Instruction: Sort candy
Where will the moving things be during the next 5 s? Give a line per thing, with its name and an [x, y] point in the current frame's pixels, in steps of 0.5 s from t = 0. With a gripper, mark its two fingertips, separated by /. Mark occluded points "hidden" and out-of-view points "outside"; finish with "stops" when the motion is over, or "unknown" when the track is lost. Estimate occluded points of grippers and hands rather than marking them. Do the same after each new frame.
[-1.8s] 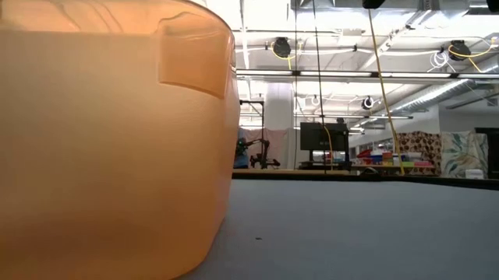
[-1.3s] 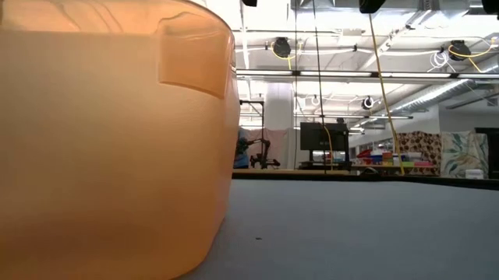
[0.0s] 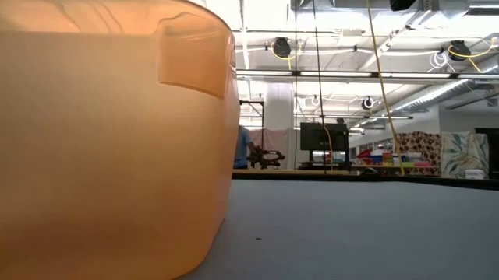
robot's left gripper: outside outside outside [25, 119]/[1, 116] [43, 125]/outside outside outside outside [257, 15]/[257, 15] [227, 33]/[227, 33] [204, 61]/[204, 61]
robot's right gripper: outside outside outside outside outside outside outside outside [354, 33]/[353, 33] [360, 63]/[360, 63] [368, 88]/[368, 88]

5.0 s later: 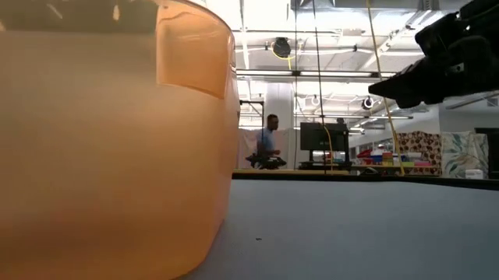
robot's left gripper: [204, 61]/[204, 61] [182, 86]/[182, 86] [160, 91]/[160, 91] [155, 84]/[155, 84] [151, 84]/[151, 84] [152, 78]/[152, 78] [152, 79]/[152, 79] [151, 82]/[151, 82] [146, 74]/[146, 74] [137, 73]/[137, 72] [131, 66]/[130, 66]
robot's right gripper: [368, 88]/[368, 88] [370, 91]/[370, 91] [369, 84]/[369, 84] [378, 78]/[378, 78] [395, 67]/[395, 67] [405, 58]/[405, 58] [396, 71]/[396, 71] stops

